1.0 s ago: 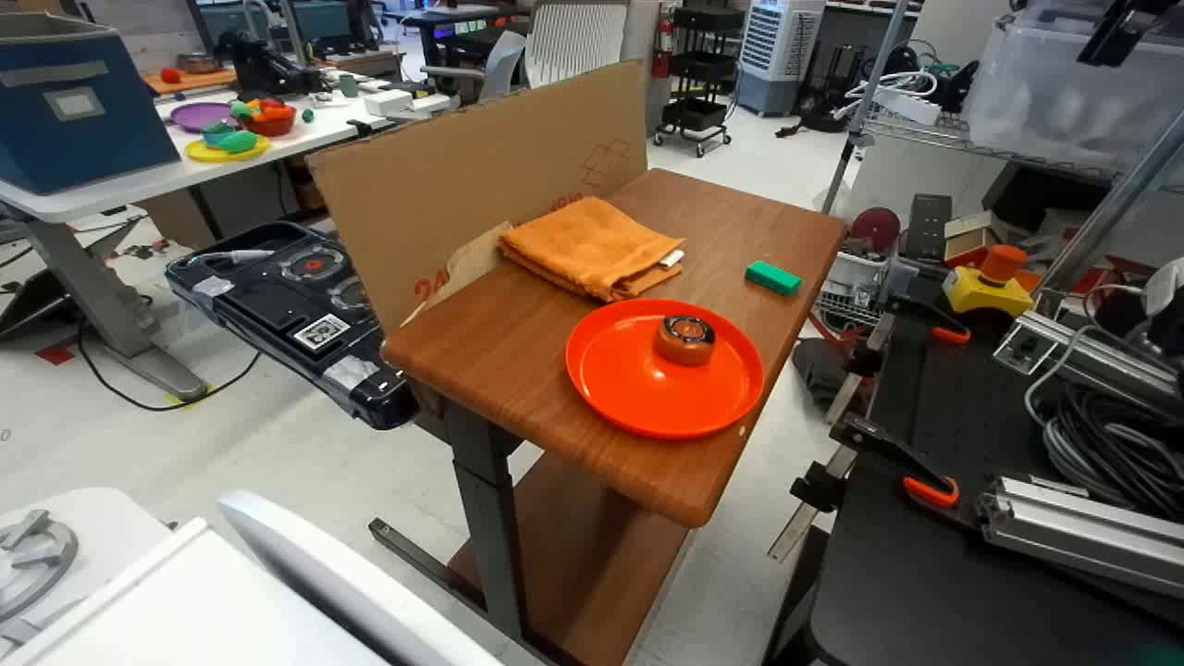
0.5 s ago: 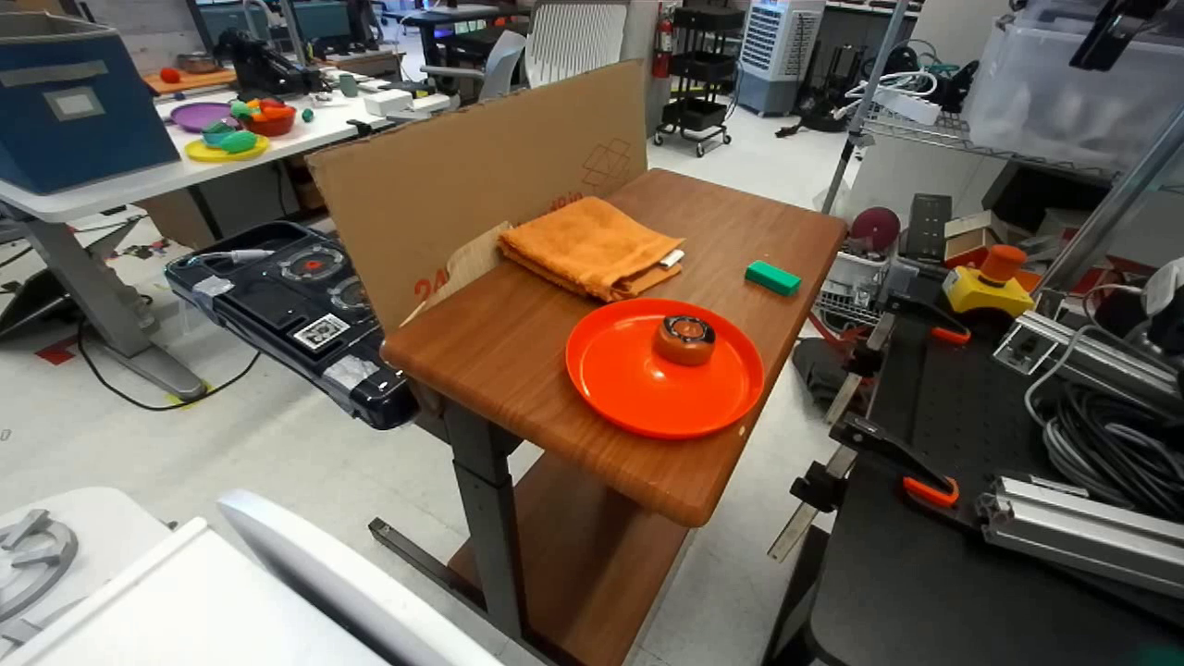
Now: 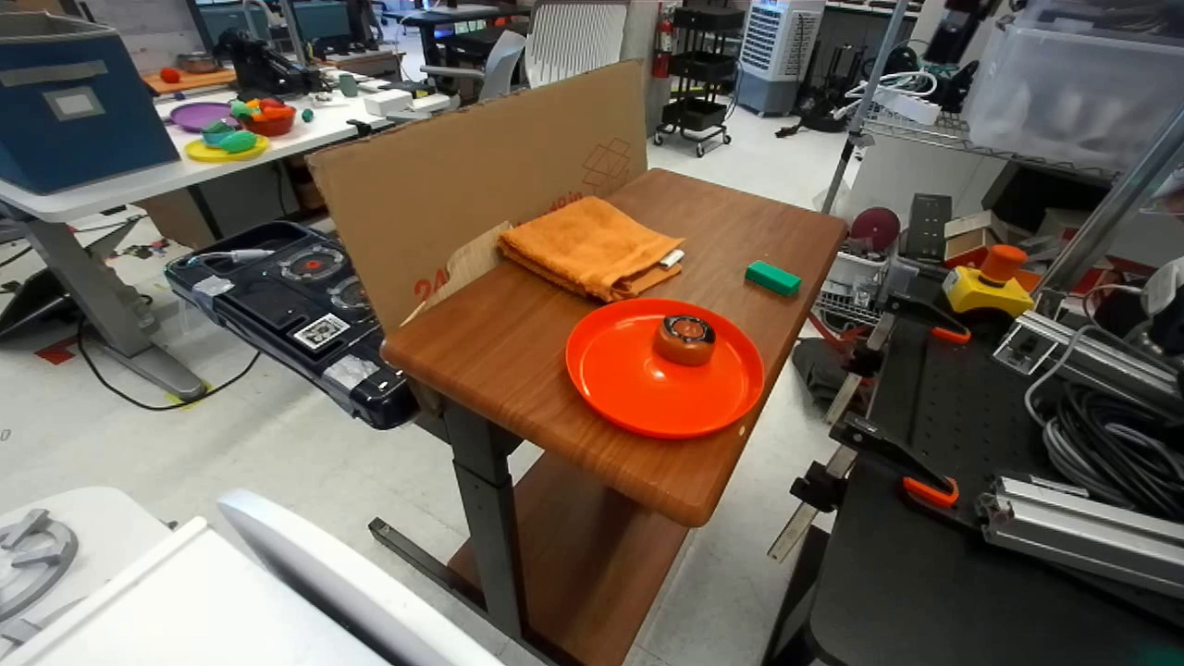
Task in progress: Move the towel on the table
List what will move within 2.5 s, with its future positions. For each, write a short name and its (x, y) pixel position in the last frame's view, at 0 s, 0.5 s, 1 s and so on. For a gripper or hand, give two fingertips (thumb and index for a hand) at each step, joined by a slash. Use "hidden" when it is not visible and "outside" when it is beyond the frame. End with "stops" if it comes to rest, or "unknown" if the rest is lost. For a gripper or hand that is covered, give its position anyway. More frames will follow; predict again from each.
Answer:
folded orange towel: (590, 248) (590, 248) (590, 248) (603, 243) (640, 229) (670, 218)
black robot gripper: outside outside (628, 170)/(678, 150) (587, 218)/(635, 196) (632, 225)/(676, 202) (668, 229)/(709, 207)
human hand: outside (1087, 201)/(1059, 214) (1052, 250)/(1024, 264) (1049, 295)/(1025, 297) (1045, 287)/(1021, 290) (1042, 281)/(1018, 285)

